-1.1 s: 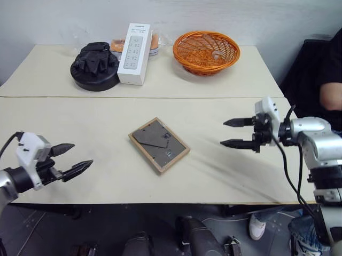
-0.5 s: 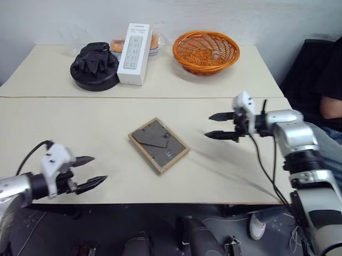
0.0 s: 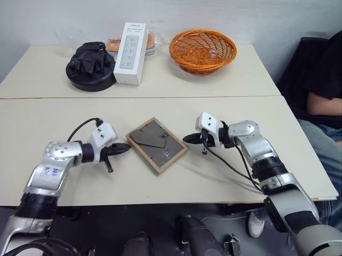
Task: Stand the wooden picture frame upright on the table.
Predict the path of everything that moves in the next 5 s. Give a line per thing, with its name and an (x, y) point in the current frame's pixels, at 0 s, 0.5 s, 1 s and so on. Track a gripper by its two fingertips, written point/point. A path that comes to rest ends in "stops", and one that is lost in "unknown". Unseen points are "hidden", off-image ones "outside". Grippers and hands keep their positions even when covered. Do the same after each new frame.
wooden picture frame: (157, 145) (160, 144) (163, 143) (166, 141) (160, 139) (161, 132) (163, 125) (160, 121) (159, 119) (155, 119) (156, 110)
left gripper: (130, 146)/(131, 147) (139, 139)/(141, 140) (138, 150)/(143, 149) (155, 152)/(160, 152) (163, 153)/(168, 151) (161, 150)/(166, 148) (160, 147)/(163, 145) (157, 144)/(160, 142) (157, 143)/(160, 141) (156, 143)/(160, 141) (100, 116)/(116, 135)
right gripper: (183, 139)/(183, 140) (180, 150)/(180, 152) (184, 146)/(184, 147) (184, 144)/(184, 146) (177, 144)/(176, 148) (170, 129)/(166, 143) (163, 114)/(155, 139) (189, 107)/(185, 134) (187, 104)/(186, 124) (169, 108)/(170, 115) (169, 115)/(169, 125)

